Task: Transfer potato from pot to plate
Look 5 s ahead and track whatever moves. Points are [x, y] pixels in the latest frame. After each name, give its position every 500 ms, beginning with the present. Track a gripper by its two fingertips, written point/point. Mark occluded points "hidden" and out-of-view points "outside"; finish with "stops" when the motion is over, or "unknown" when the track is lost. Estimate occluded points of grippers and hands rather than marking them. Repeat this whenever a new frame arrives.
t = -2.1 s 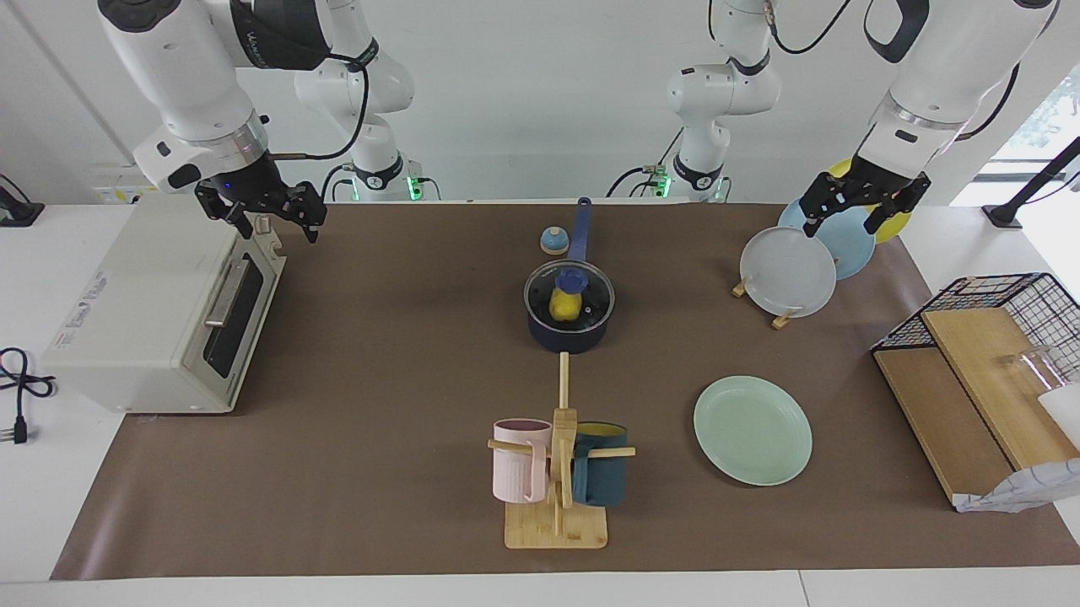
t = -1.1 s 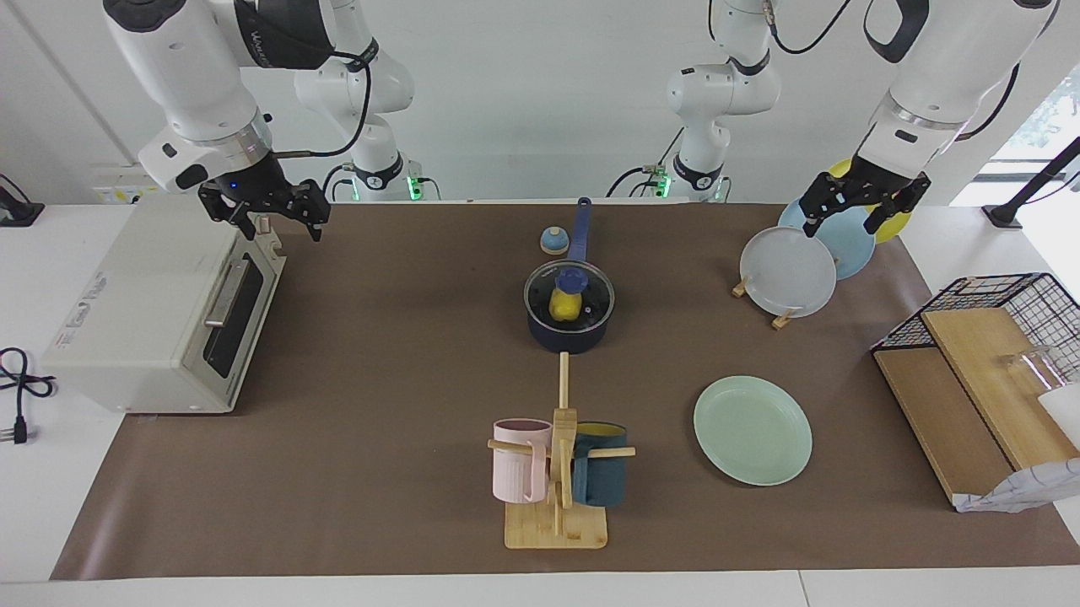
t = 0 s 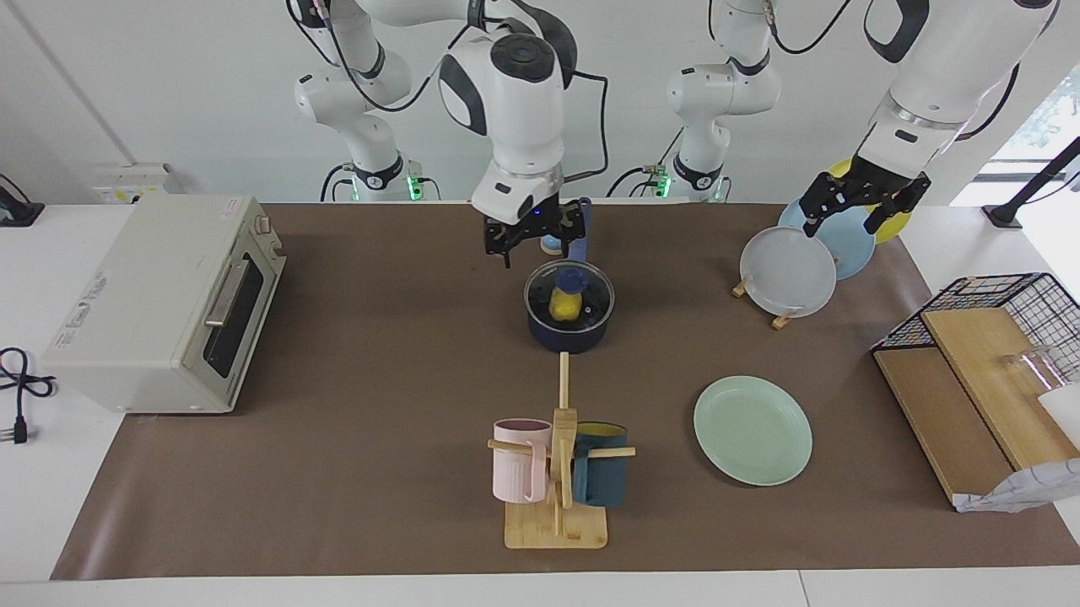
glass lid with blue knob: [569, 295] [569, 295] [569, 295] [569, 295] [569, 295] [492, 320] [411, 347] [357, 367] stops
robot's left gripper: [812, 233]/[868, 229] [812, 233]/[868, 229] [812, 233]/[868, 229] [812, 233]/[868, 229] [812, 233]/[868, 229] [812, 233]/[868, 229] [812, 233]/[868, 229] [812, 233]/[868, 229] [812, 233]/[868, 229] [783, 222]/[842, 222] [621, 230]/[674, 231]
robot's right gripper: [509, 264]/[562, 255] [550, 286]/[596, 277] [550, 289]/[593, 280] [552, 291]/[589, 283] [556, 291]/[586, 285] [550, 289]/[581, 282] [416, 341]/[452, 331] [336, 362]/[370, 352] [335, 369]/[368, 360] [320, 363]/[371, 350] [258, 264]/[319, 258]

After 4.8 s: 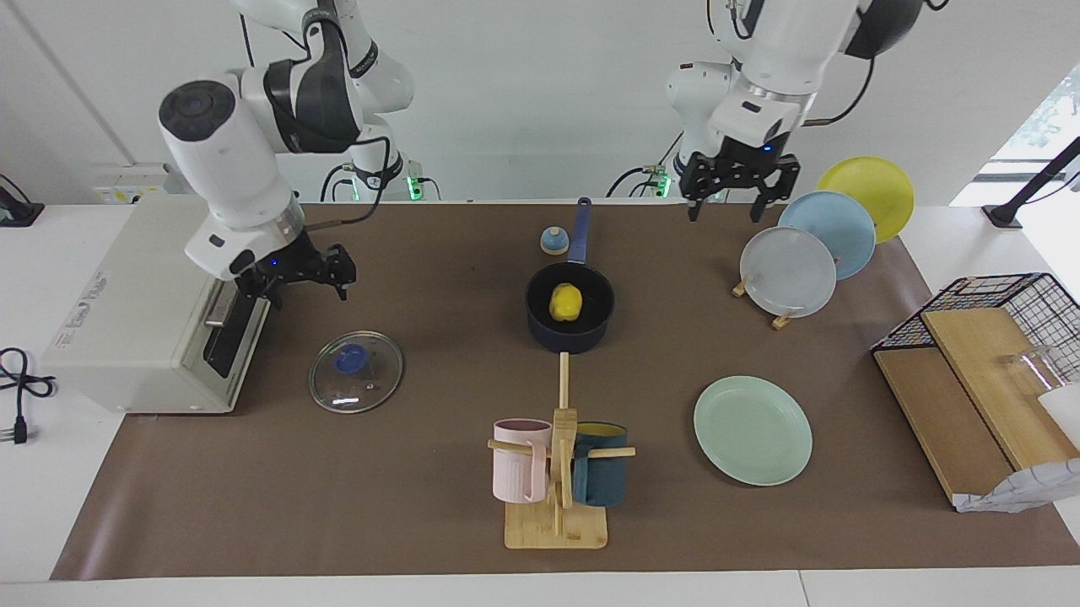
yellow potato: [565, 302] [565, 302] [565, 302] [565, 302] [563, 303] [561, 303] [574, 301] [648, 313] [754, 355] [761, 418] [754, 421]
robot's left gripper: [695, 218]/[752, 219] [566, 266]/[614, 267] [545, 298]/[589, 297] [542, 303]/[585, 301] [537, 303]/[579, 301] [544, 305]/[572, 303] [553, 308]/[582, 305] [603, 290]/[635, 285] [750, 358]/[782, 354] [746, 417]/[777, 413] [739, 419]/[770, 417]
robot's right gripper: [282, 305]/[341, 296] [247, 250]/[308, 246] [252, 247]/[313, 244] [253, 245]/[314, 242] [249, 244]/[310, 243] stops

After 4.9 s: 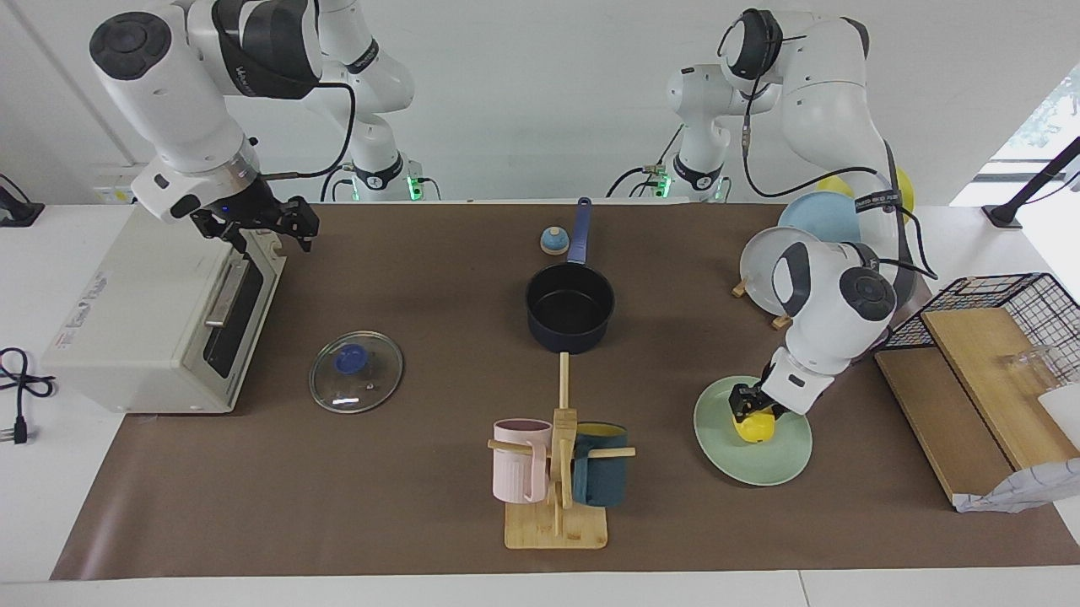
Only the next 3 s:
robot's left gripper: [740, 419]/[771, 417] [752, 410]/[800, 406] [813, 276]/[867, 270] [802, 241]/[855, 234] [801, 233]/[854, 227] stops

